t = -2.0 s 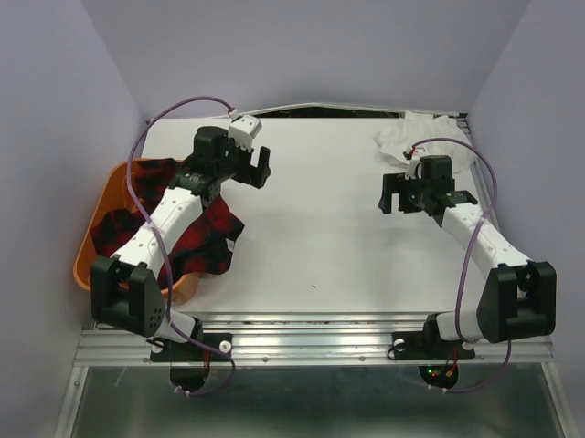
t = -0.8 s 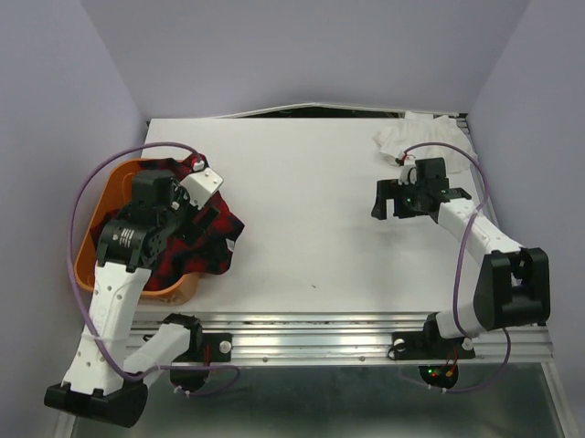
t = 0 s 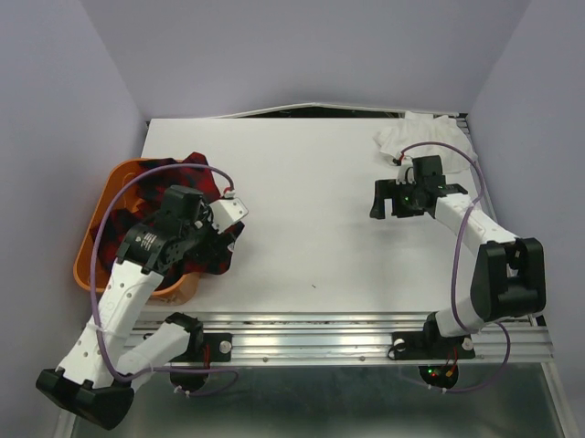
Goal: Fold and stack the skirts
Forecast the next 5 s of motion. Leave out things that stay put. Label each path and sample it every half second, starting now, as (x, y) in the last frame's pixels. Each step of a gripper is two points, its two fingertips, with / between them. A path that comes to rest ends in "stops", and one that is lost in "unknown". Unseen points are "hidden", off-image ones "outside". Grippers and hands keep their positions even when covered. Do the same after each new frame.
red plaid skirt: (174, 223) (174, 223) (175, 221) (174, 225) (173, 189) (210, 113) (326, 145) (323, 176) (320, 208) (318, 233) (318, 230)
robot's left gripper: (192, 220)/(210, 246) (182, 215)/(201, 238) (169, 198)/(189, 214) (180, 199)/(180, 199) (150, 75)/(150, 75) outside (324, 69)/(324, 69) (351, 161)/(351, 161) (363, 206)/(363, 207) (366, 209)/(366, 210) (347, 193)/(346, 204)
robot's right gripper: (371, 214)/(396, 212) (371, 214)/(396, 212) (371, 214)/(396, 212) (371, 214)/(396, 212) (370, 215)/(396, 212) (369, 214)/(394, 211) (381, 199)/(407, 188) (397, 217)/(422, 198) (375, 216)/(388, 193) (356, 227)/(363, 203) (359, 213)/(360, 213)

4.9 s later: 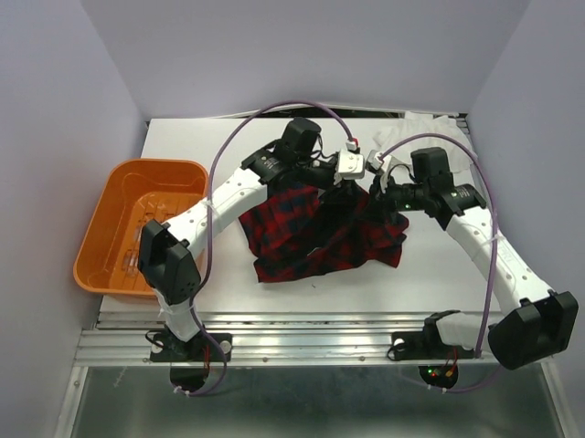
red plaid skirt: (317, 230) (321, 230) (325, 234) (325, 232) (325, 231) (331, 207) (329, 206) (328, 208) (329, 211) stops
robot's left gripper: (360, 192)/(360, 201) (277, 220)/(278, 235) (260, 257)/(255, 281) (280, 269)/(274, 295) (289, 277)/(288, 292) (262, 221)/(262, 221) (257, 226)/(257, 226) stops
robot's right gripper: (356, 214)/(356, 214) (370, 242)/(370, 242) (381, 252)/(381, 252) (381, 252)/(382, 252) (382, 248)/(383, 248) (387, 242)/(387, 241) (387, 249)/(405, 231) (377, 246)/(385, 223) (359, 257)/(363, 231) (339, 269)/(338, 241) (351, 279)/(346, 247)

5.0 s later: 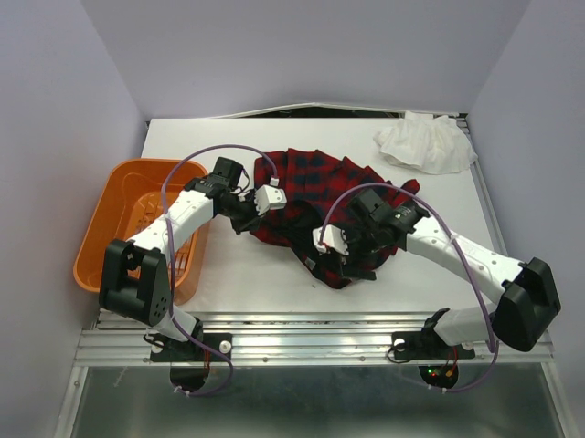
red plaid skirt: (331, 214) (331, 214) (332, 206) (334, 198) (334, 187) (331, 160) (325, 161) (329, 179) (284, 204) (259, 211) (293, 159)
orange plastic basket: (145, 230) (145, 230) (145, 230) (145, 230) (145, 230) (145, 230) (145, 231) (145, 231) (138, 232) (130, 233) (132, 233)
robot's left gripper: (259, 229)/(259, 229) (259, 229)/(259, 229) (259, 231)/(259, 231) (249, 192)/(249, 192) (242, 155)/(242, 155) (242, 98)/(242, 98) (248, 120)/(248, 120) (225, 156)/(225, 156) (178, 192)/(178, 192) (154, 186)/(154, 186) (200, 122)/(200, 122)
robot's right gripper: (351, 279)/(346, 247) (354, 276)/(348, 245) (350, 255)/(350, 254) (393, 199)/(395, 197) (415, 152)/(418, 151) (416, 90)/(420, 88) (420, 100)/(424, 98) (389, 131)/(392, 129) (328, 182)/(330, 179) (301, 190)/(303, 188) (375, 107)/(379, 105)

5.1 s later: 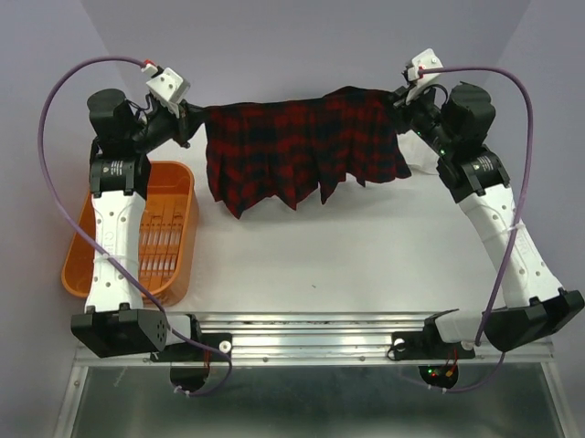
red plaid skirt: (303, 145) (304, 120) (305, 91) (304, 87) (297, 172) (313, 208) (311, 209) (316, 214) (317, 214) (297, 237) (312, 231)
robot's left gripper: (206, 111)/(206, 111) (219, 106)/(219, 106) (233, 62)/(233, 62) (227, 76)/(227, 76) (239, 207)/(239, 207) (244, 241)/(244, 262) (247, 213)/(256, 231) (246, 212)/(256, 223) (239, 221)/(250, 228) (244, 225)/(255, 230) (288, 185)/(296, 192)
robot's right gripper: (389, 93)/(393, 91) (397, 91)/(401, 89) (380, 53)/(383, 52) (378, 72)/(381, 70) (372, 188)/(374, 186) (383, 259)/(388, 231) (377, 209)/(392, 185) (392, 224)/(403, 196) (373, 206)/(380, 197) (353, 259)/(357, 250) (330, 281)/(335, 270)

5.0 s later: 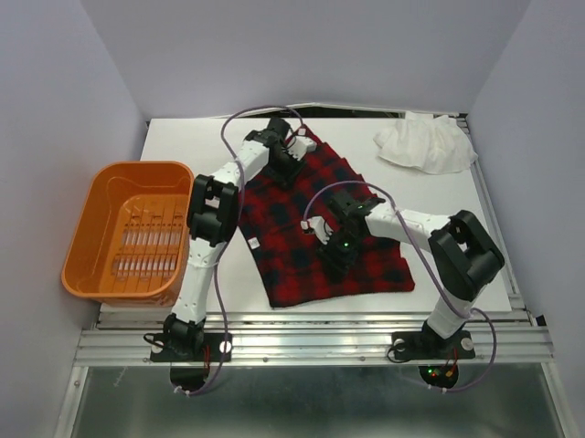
red plaid skirt: (312, 231) (324, 247) (321, 248) (292, 251) (296, 255) (296, 255) (296, 255) (296, 257) (301, 244) (313, 214) (312, 200)
robot's left gripper: (285, 184)/(293, 190) (270, 176)/(281, 186) (267, 203)/(275, 209) (273, 195)/(279, 199) (270, 198)/(278, 206) (261, 179)/(269, 186) (245, 181)/(256, 190) (233, 191)/(243, 199) (244, 188)/(244, 188) (258, 150)/(259, 151) (254, 134)/(254, 134)
robot's right gripper: (332, 280)/(337, 270) (344, 227)/(351, 215) (341, 245)/(347, 235) (319, 266)/(324, 256) (320, 242)/(330, 221) (316, 181)/(326, 158) (315, 193)/(323, 171) (317, 193)/(318, 188) (320, 177)/(320, 177) (338, 139)/(338, 139) (349, 123)/(349, 123)

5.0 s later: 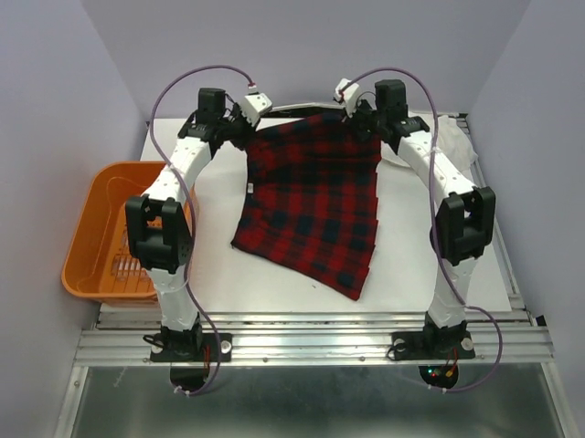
red plaid skirt: (312, 200) (303, 219) (306, 231) (307, 236) (307, 237) (318, 229) (314, 201) (293, 204) (282, 207) stops
robot's left gripper: (254, 134)/(254, 134) (245, 162)/(245, 163) (239, 205)/(239, 205) (240, 247)/(241, 263) (241, 238)/(244, 247) (256, 232)/(256, 232) (264, 234)/(264, 234) (266, 242)/(270, 250) (250, 212)/(257, 223) (247, 233)/(247, 233) (284, 253)/(284, 253)
robot's right gripper: (349, 123)/(349, 123) (340, 164)/(340, 164) (335, 209)/(335, 209) (338, 258)/(343, 243) (318, 230)/(325, 218) (334, 233)/(341, 226) (324, 189)/(331, 183) (293, 203)/(301, 194) (325, 198)/(340, 190) (335, 247)/(345, 244) (355, 202)/(364, 200)

